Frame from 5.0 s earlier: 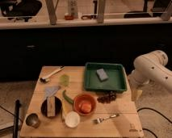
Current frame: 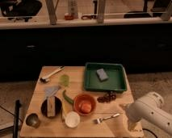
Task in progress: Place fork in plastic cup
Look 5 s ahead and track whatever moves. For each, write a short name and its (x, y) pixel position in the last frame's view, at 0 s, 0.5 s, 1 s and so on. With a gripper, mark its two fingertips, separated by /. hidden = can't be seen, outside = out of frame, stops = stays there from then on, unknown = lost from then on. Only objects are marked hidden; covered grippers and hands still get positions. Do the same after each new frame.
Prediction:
robot's right gripper: (130, 128)/(121, 106) (130, 129)/(120, 107) (130, 130)/(120, 108) (129, 130)/(120, 108) (128, 129)/(119, 108) (127, 129)/(118, 107) (126, 129)/(118, 108) (125, 130)/(117, 108) (124, 130)/(116, 108) (122, 129)/(113, 108) (116, 129)/(107, 109)

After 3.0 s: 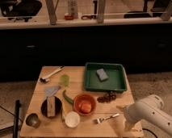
robot's right gripper: (126, 129)/(118, 108) (125, 130)/(117, 108) (124, 130)/(116, 108) (122, 129)/(113, 108) (116, 129)/(107, 109) (114, 129)/(105, 110) (113, 129)/(103, 110) (109, 126)/(103, 113) (107, 120)/(106, 118) stops

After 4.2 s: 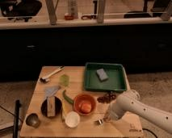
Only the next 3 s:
silver metal fork: (107, 119) (107, 119) (108, 118) (108, 114) (107, 111) (106, 107) (106, 105)
robot's right gripper: (107, 120)/(106, 119) (107, 120)/(106, 119) (108, 118)/(108, 117) (110, 117)/(110, 115) (111, 113)/(110, 112) (110, 108)/(109, 107) (104, 104)/(103, 103)

